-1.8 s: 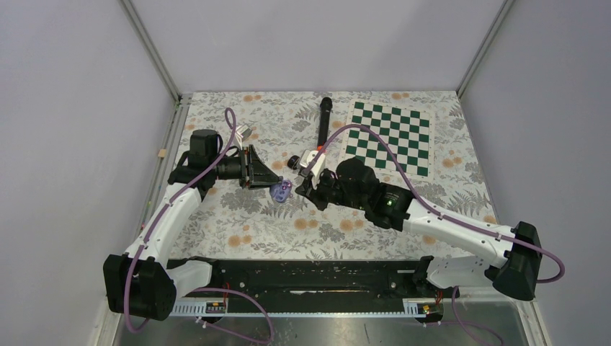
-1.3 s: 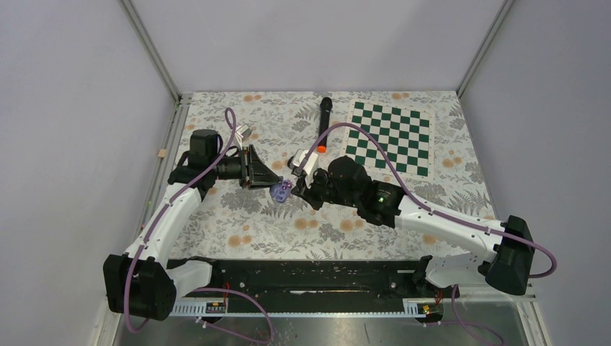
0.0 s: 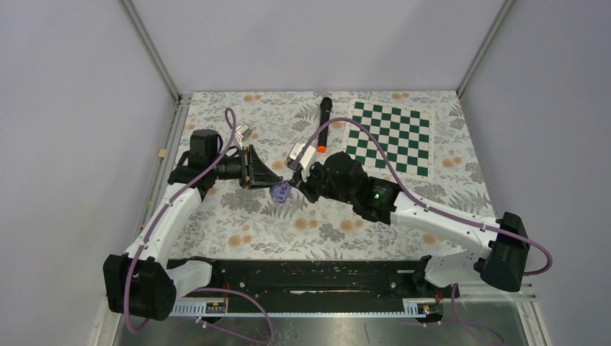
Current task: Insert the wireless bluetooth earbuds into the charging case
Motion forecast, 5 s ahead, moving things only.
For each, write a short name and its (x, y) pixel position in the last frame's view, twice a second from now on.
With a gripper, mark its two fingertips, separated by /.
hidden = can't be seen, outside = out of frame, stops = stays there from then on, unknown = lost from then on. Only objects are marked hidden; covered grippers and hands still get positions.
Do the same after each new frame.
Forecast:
purple earbud charging case: (281, 192) (281, 191) (261, 180) (245, 188) stops
small purple earbud: (284, 186) (284, 188) (264, 178) (247, 185) stops
robot's left gripper: (280, 183)/(282, 180) (280, 182)/(282, 180) (255, 172)/(259, 168) (240, 183)/(242, 179) stops
robot's right gripper: (290, 181)/(290, 181) (296, 178)/(296, 178) (304, 197)/(312, 192) (284, 200)/(293, 194) (284, 194)/(293, 189) (276, 198)/(285, 194) (283, 207)/(291, 205) (285, 204)/(292, 202) (283, 207)/(289, 205) (285, 205)/(291, 203) (291, 200)/(297, 197)

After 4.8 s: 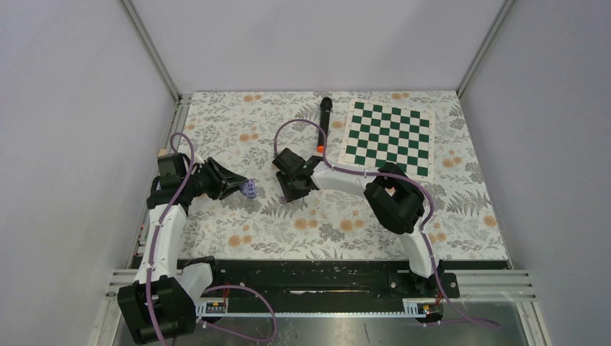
purple earbud charging case: (249, 189) (249, 189) (249, 189) (249, 189) (249, 189) (252, 190) (270, 195) (273, 192) stops
small purple earbud: (251, 186) (251, 186) (251, 186) (251, 186) (251, 186) (254, 187) (272, 192) hidden (278, 184) stops
small purple earbud: (283, 200) (283, 200) (283, 200) hidden hidden hidden (291, 185) (279, 185) stops
robot's left gripper: (243, 184)/(246, 179) (244, 184)/(247, 180) (244, 184)/(247, 180) (244, 184)/(247, 180) (244, 184)/(247, 180) (245, 184)/(247, 180) (270, 190)/(272, 186) (273, 184)/(275, 180) stops
robot's right gripper: (288, 200)/(294, 198) (288, 199)/(294, 196) (284, 195)/(290, 194) (287, 197)/(292, 196) (289, 198)/(292, 197) (294, 200)/(296, 200) (297, 176)/(299, 176) (278, 181)/(280, 179) (275, 185)/(277, 184) stops

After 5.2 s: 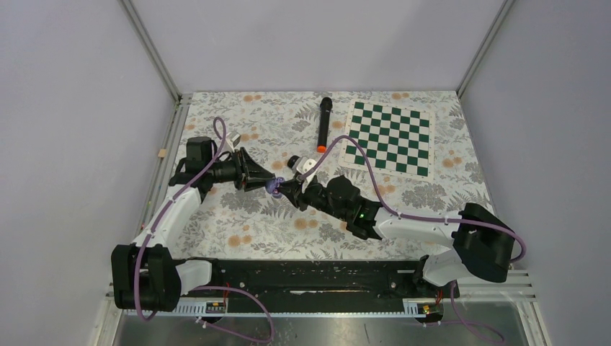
robot's right gripper: (278, 187)/(281, 183) (281, 186)/(283, 183) (274, 182)/(275, 181) (273, 190)/(273, 190) (274, 188)/(274, 188) (276, 188)/(276, 188) (279, 189)/(279, 189) (268, 184)/(268, 184) (271, 188)/(271, 188) (275, 189)/(275, 189) (276, 190)/(276, 190)

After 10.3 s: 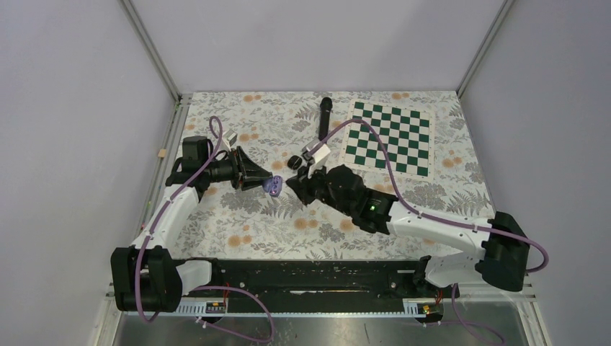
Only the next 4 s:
purple earbud charging case: (273, 185) (273, 182) (273, 179) (274, 180) (277, 177) (280, 171) (283, 172) (283, 178) (283, 178)
robot's left gripper: (270, 179)/(272, 175) (271, 176)/(272, 172) (271, 174)/(272, 170) (271, 175)/(272, 170) (273, 170)/(274, 167) (277, 162)/(278, 158) (280, 170)/(282, 166) (254, 166)/(271, 151) (221, 170)/(245, 160)
robot's right gripper: (287, 180)/(288, 179) (284, 195)/(287, 195) (273, 185)/(275, 185) (274, 186)/(276, 186) (277, 185)/(279, 185) (319, 197)/(322, 198) (337, 202)/(343, 202) (352, 182)/(379, 184) (382, 172)/(414, 173)

